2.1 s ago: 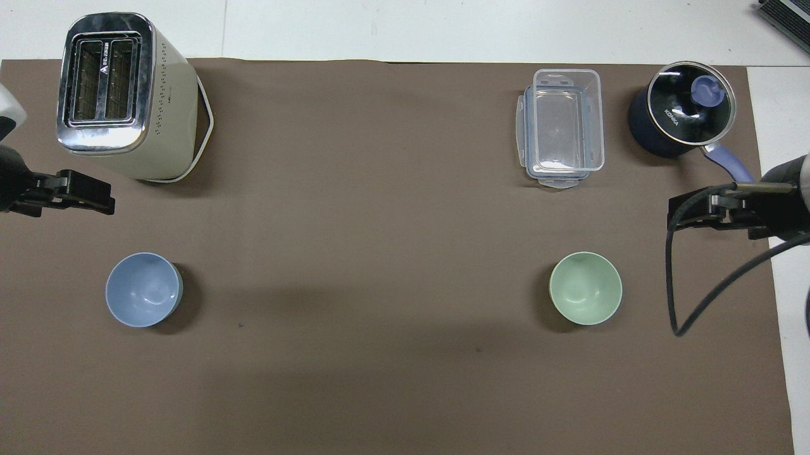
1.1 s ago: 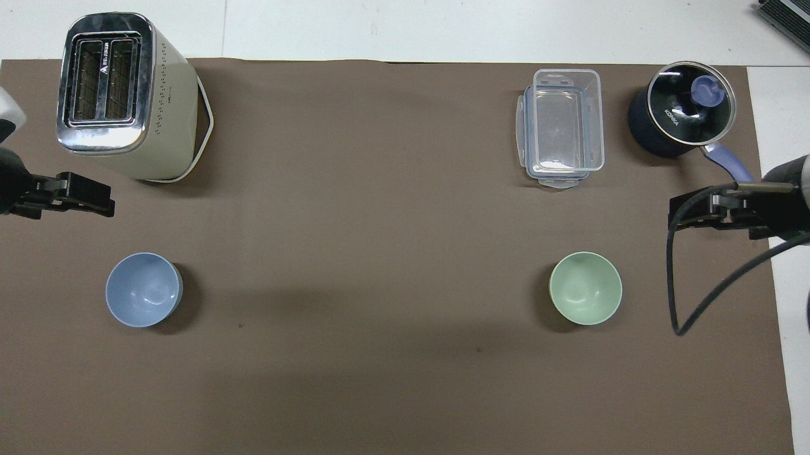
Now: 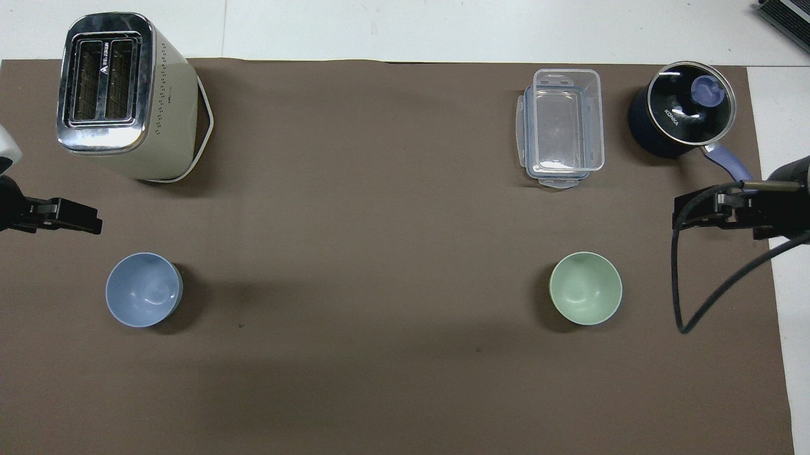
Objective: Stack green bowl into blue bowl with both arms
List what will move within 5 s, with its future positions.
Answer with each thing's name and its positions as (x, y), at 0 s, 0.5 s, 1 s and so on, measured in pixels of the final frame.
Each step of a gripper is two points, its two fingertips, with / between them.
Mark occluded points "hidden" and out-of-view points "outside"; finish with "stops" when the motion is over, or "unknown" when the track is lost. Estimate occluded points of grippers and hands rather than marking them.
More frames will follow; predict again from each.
blue bowl: (143, 289) (143, 289) (143, 289) (143, 289) (144, 289) (148, 279) (133, 264) (142, 253) (213, 252) (298, 263) (345, 289)
robot's left gripper: (98, 228)/(37, 227) (96, 241)/(41, 239) (115, 258)/(65, 260) (133, 278)/(88, 279) (133, 284)/(112, 284) (125, 282)/(122, 282) (109, 267)/(106, 267) (116, 256)/(114, 256) (185, 254)/(183, 254) (269, 264)/(266, 264) (317, 290)/(315, 290)

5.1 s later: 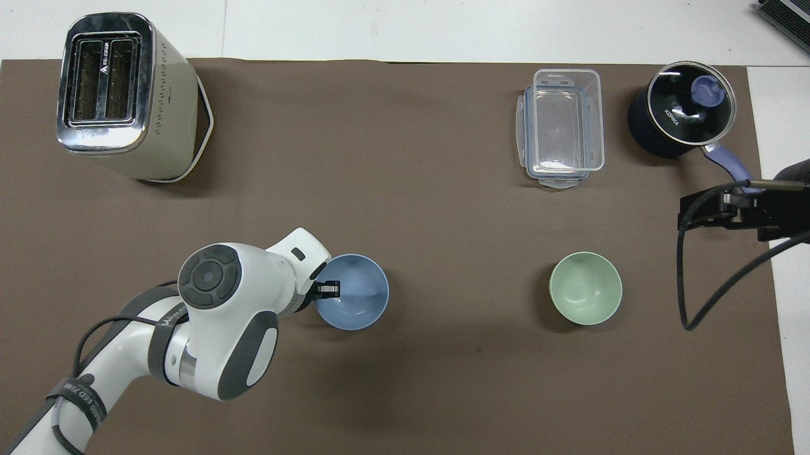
blue bowl: (351, 292) (362, 296) stops
robot's left gripper: (321, 292)/(318, 292) (337, 299)/(332, 300) (347, 285)/(314, 289) (278, 234)/(230, 244) (155, 210)/(99, 218) (109, 212)/(43, 217) (104, 212)/(36, 217) stops
robot's right gripper: (757, 230)/(681, 221) (758, 231)/(682, 221) (759, 231)/(683, 222) (762, 231)/(686, 221) (776, 227)/(701, 217) (759, 231)/(690, 224) (697, 252)/(640, 247) (660, 272)/(609, 268) (645, 279)/(598, 279) (638, 282)/(593, 282) (622, 283)/(604, 283)

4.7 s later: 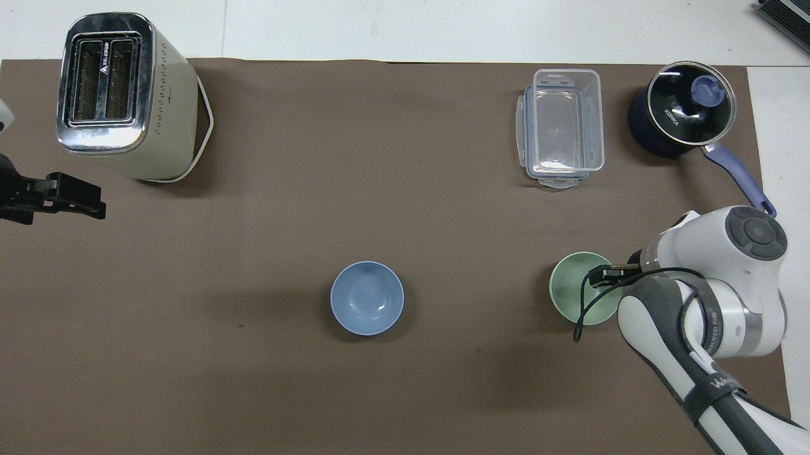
green bowl: (586, 288) (585, 286) (560, 287) (501, 295) (428, 300) (378, 305) (365, 306) (366, 301) stops
robot's right gripper: (635, 282)/(594, 282) (617, 284)/(612, 284) (595, 286)/(593, 286) (538, 293)/(536, 293) (460, 303)/(458, 303) (415, 304)/(413, 303) (406, 308)/(403, 308) (405, 306)/(403, 306) (415, 303)/(391, 302) (456, 287)/(409, 279) (593, 249)/(538, 235)

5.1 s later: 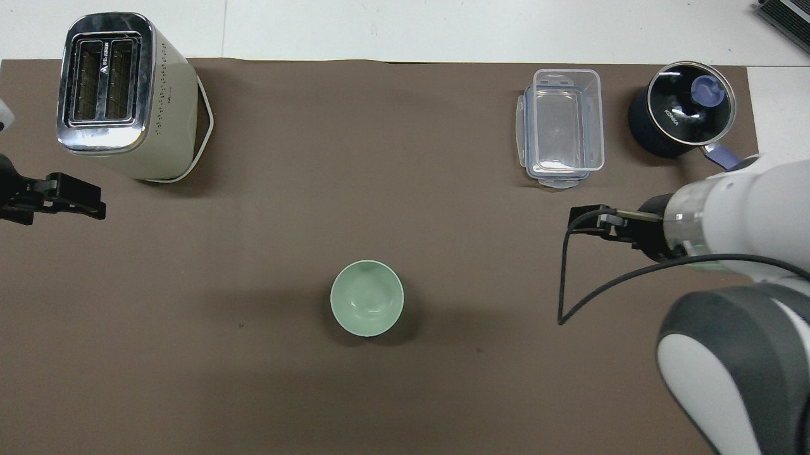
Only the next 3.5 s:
robot's right gripper: (632, 239)/(573, 225) (719, 219)/(648, 202) (741, 206)/(667, 190) (748, 209)/(673, 201) (746, 209)/(672, 202) (748, 206)/(673, 199) (745, 200)/(670, 194) (741, 208)/(668, 202)

